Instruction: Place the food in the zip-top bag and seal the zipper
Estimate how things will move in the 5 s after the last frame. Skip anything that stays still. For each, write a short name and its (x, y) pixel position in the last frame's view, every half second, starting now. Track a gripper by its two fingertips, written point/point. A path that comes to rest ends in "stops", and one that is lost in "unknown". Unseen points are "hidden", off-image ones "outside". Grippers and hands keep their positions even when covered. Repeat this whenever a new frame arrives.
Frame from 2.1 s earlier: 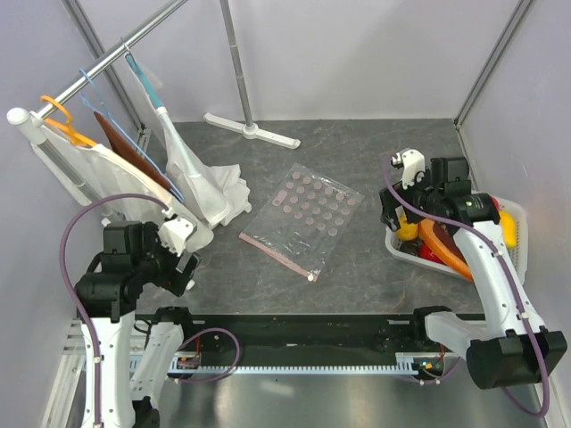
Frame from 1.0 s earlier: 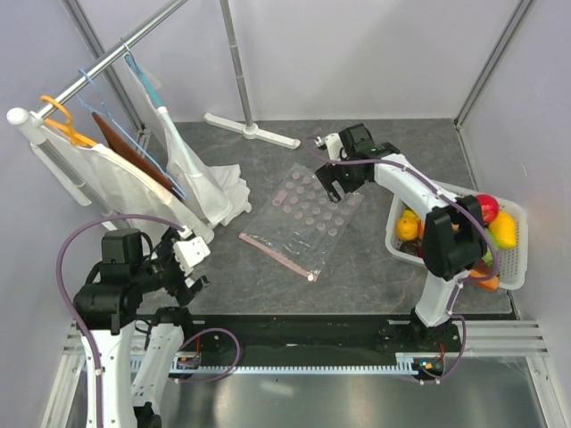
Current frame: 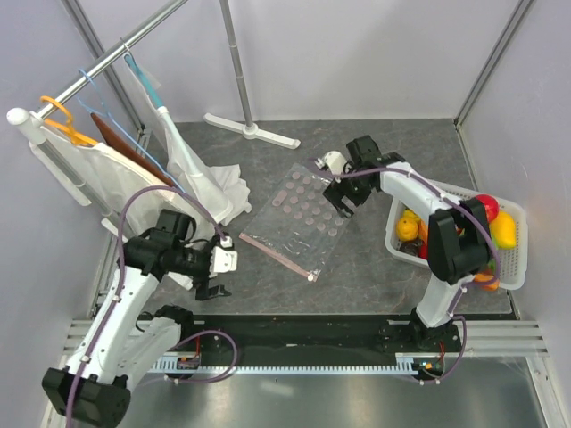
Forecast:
clear zip-top bag with pink dots: (302, 221) (302, 221) (298, 214) (298, 214) (298, 214) (298, 213) (295, 201) (269, 184) (298, 193) (312, 198) (312, 199)
robot's left gripper: (233, 259)/(231, 292) (250, 258)/(249, 290) (254, 253)/(254, 283) (263, 243)/(261, 267) (277, 248)/(273, 261) (279, 251)/(279, 251) (286, 225)/(286, 225) (260, 180)/(260, 180) (318, 206)/(318, 206) (334, 193)/(334, 193) (331, 198)/(331, 198)
robot's right gripper: (341, 215)/(356, 195) (339, 245)/(339, 218) (334, 229)/(334, 229) (338, 230)/(338, 221) (330, 221)/(342, 199) (342, 203)/(361, 188) (346, 196)/(366, 185) (351, 180)/(373, 171) (387, 181)/(411, 170) (433, 230)/(453, 212) (453, 274)/(477, 249)

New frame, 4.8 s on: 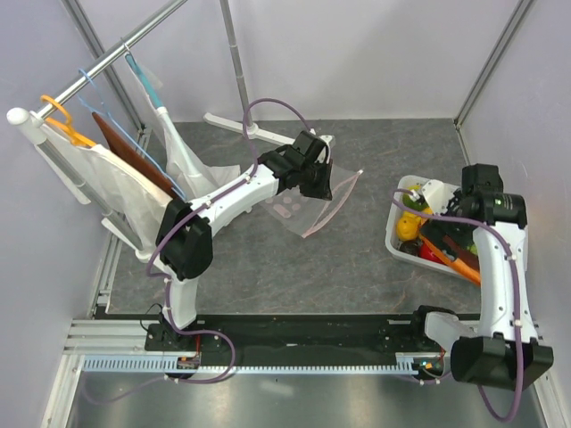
clear zip-top bag with pink dots: (311, 198) (312, 202) (312, 204) (312, 204) (312, 204) (312, 204) (310, 203) (302, 195) (294, 187) stops
orange and dark red papaya slice: (453, 252) (453, 252) (453, 252) (454, 251) (456, 249) (453, 252) (455, 247) (444, 222) (414, 203) (391, 195) (377, 184)
robot's left gripper: (331, 198)/(331, 198) (332, 201)/(332, 201) (330, 206)/(330, 206) (331, 206)/(331, 206) (331, 206)/(331, 206) (331, 206)/(331, 206) (330, 205)/(330, 205) (320, 195)/(320, 195) (310, 184)/(310, 184) (308, 183)/(308, 183) (306, 187)/(306, 187)
robot's right gripper: (446, 253)/(470, 229) (460, 286)/(483, 261) (465, 297)/(486, 271) (470, 301)/(486, 279) (473, 297)/(491, 271) (473, 301)/(488, 273) (482, 279)/(487, 269) (478, 243)/(483, 236) (454, 215)/(456, 208) (435, 196)/(435, 189) (420, 178)/(420, 172)

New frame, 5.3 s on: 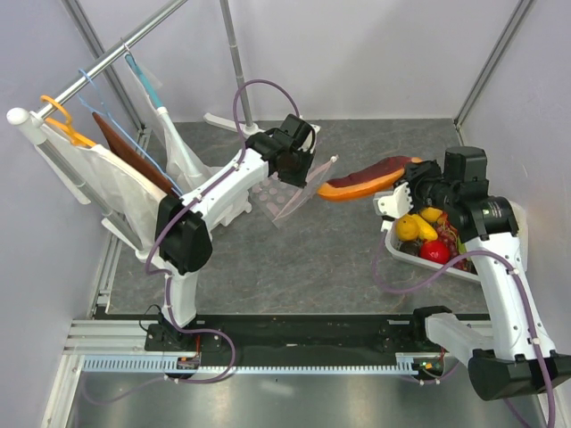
clear zip-top bag with pink dots: (291, 189) (289, 187) (290, 186) (295, 188) (299, 187) (302, 200) (304, 196) (318, 217) (316, 215) (312, 212) (282, 183)
orange and dark red papaya slice: (369, 179) (354, 177) (350, 175) (351, 182) (337, 180) (330, 192) (315, 197) (318, 230) (315, 229) (311, 220) (284, 197)
robot's left gripper: (303, 185)/(303, 185) (302, 181)/(302, 181) (305, 179)/(305, 179) (310, 180)/(310, 180) (325, 179)/(325, 179) (329, 187)/(329, 187) (330, 182)/(330, 182) (327, 190)/(327, 190) (323, 183)/(323, 183) (333, 168)/(333, 168) (279, 142)/(279, 142)
robot's right gripper: (407, 171)/(406, 165) (387, 165)/(385, 159) (385, 165)/(383, 160) (382, 173)/(380, 168) (364, 173)/(362, 168) (354, 179)/(352, 174) (345, 181)/(345, 175) (349, 188)/(350, 154) (361, 198)/(377, 163) (387, 222)/(413, 193) (378, 231)/(403, 204)

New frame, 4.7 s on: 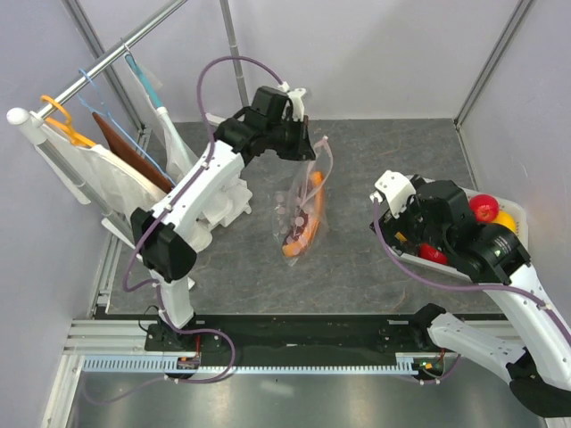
clear zip-top bag with pink dots: (302, 204) (267, 167) (274, 188) (281, 205) stops
orange and dark red papaya slice: (304, 218) (269, 181) (272, 198) (277, 212) stops
round yellow-orange fruit: (407, 228) (407, 228) hidden hidden (407, 228) (407, 228) (406, 219) (386, 186) (354, 161) (327, 163) (320, 172)
robot's left gripper: (315, 156)/(315, 156) (257, 124)/(257, 124) (306, 174)/(306, 174) (315, 198)/(315, 198) (308, 185)/(308, 185) (305, 185)/(305, 185) (309, 196)/(309, 196) (316, 198)/(316, 198) (311, 189)/(311, 189) (305, 188)/(305, 188) (303, 188)/(303, 188)
robot's right gripper: (385, 230)/(410, 202) (381, 231)/(407, 204) (387, 236)/(408, 208) (404, 253)/(423, 233) (400, 241)/(421, 228) (401, 237)/(420, 224) (402, 235)/(416, 226) (386, 194)/(400, 187) (355, 170)/(368, 163) (328, 171)/(340, 166) (317, 178)/(328, 175)

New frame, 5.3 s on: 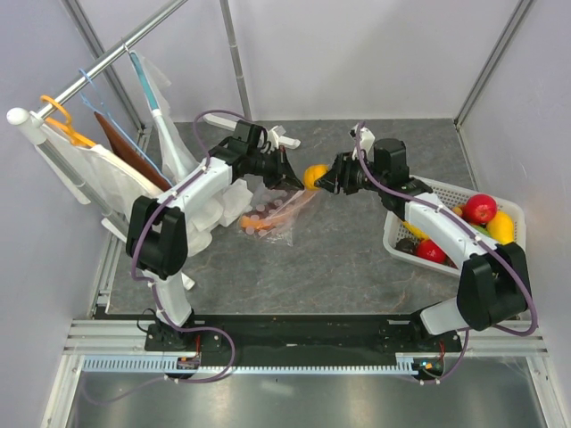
round yellow-orange fruit: (316, 177) (321, 191) (305, 201) (304, 197) (298, 202) (301, 211) stops
green cabbage: (475, 243) (475, 243) (475, 243) (475, 243) (475, 243) (475, 243) (475, 243) (475, 243) (476, 240) (475, 225) (446, 188)
robot's right gripper: (317, 183)/(328, 181) (322, 196)/(334, 193) (309, 199)/(329, 188) (345, 188)/(367, 178) (389, 194)/(414, 187) (425, 216)/(449, 208) (474, 240)/(507, 234) (470, 250)/(501, 247) (462, 250)/(489, 247) (476, 232)/(497, 229) (447, 194)/(464, 190)

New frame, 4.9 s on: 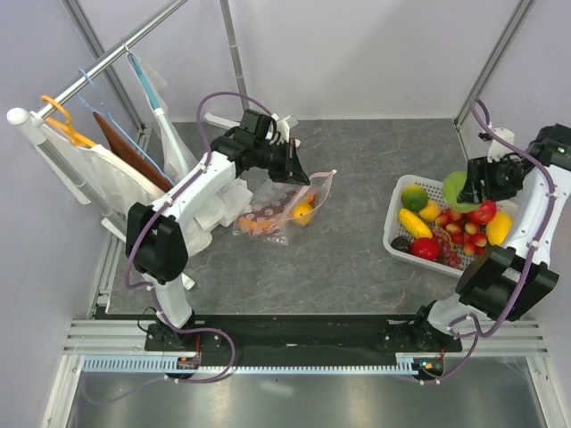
round yellow-orange fruit: (302, 213) (301, 212) (300, 208) (299, 208) (297, 212) (295, 215) (291, 218) (289, 220) stops
green cabbage: (462, 192) (371, 168) (320, 159) (312, 177) (314, 185) (306, 196) (308, 199) (307, 200) stops
robot's left gripper: (309, 183)/(309, 183) (306, 180)/(306, 180) (301, 174)/(301, 174) (293, 171)/(293, 171) stops
robot's right gripper: (459, 199)/(477, 195) (372, 176)/(383, 172) (319, 167)/(329, 167) (311, 188)/(322, 191) (314, 192)/(329, 192) (301, 200)/(324, 199) (305, 187)/(326, 184) (407, 195)/(433, 190) (424, 250)/(450, 243) (420, 253)/(446, 247) (415, 213)/(434, 209)

